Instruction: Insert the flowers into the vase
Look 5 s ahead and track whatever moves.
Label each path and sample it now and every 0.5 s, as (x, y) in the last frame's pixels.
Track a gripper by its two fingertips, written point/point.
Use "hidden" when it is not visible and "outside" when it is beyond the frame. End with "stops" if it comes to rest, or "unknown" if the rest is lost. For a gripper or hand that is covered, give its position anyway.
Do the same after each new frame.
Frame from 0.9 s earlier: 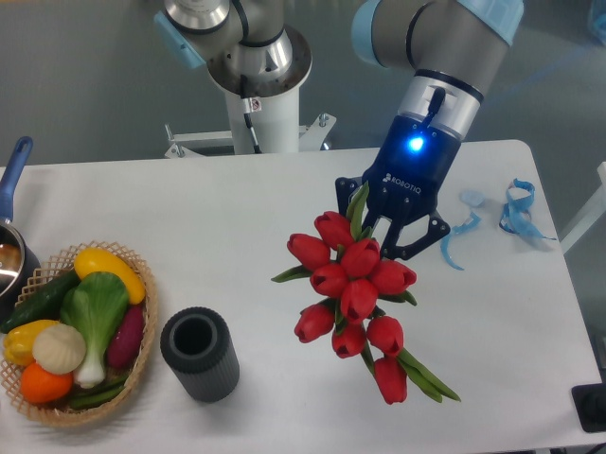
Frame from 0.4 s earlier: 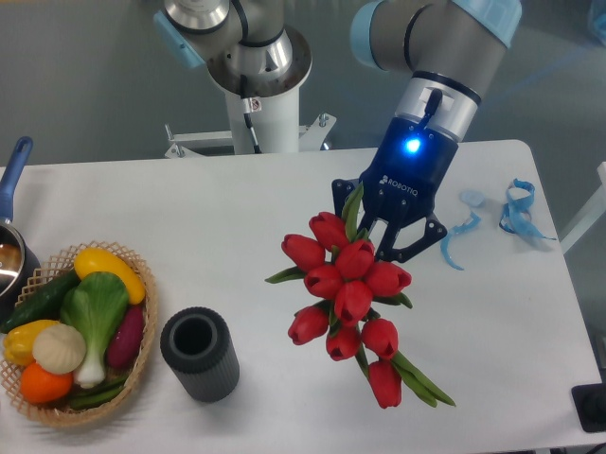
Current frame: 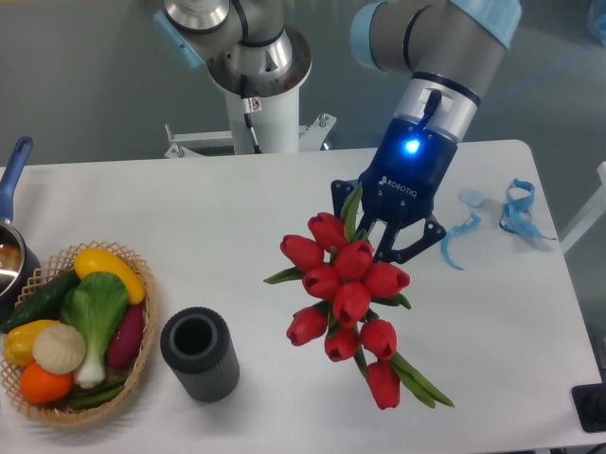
red tulip bouquet: (350, 298) (310, 323) (212, 264) (184, 263) (156, 263) (128, 262) (142, 289) (166, 313) (167, 324) (168, 335) (170, 336)
gripper: (360, 286)/(349, 280) (337, 315)/(328, 309) (238, 285)/(231, 278) (176, 258)/(172, 250) (162, 270)/(158, 262) (152, 288)/(148, 279) (158, 305)/(155, 297) (176, 324)/(172, 316) (200, 336)/(195, 328) (226, 352)/(202, 310) (247, 361)/(216, 310)

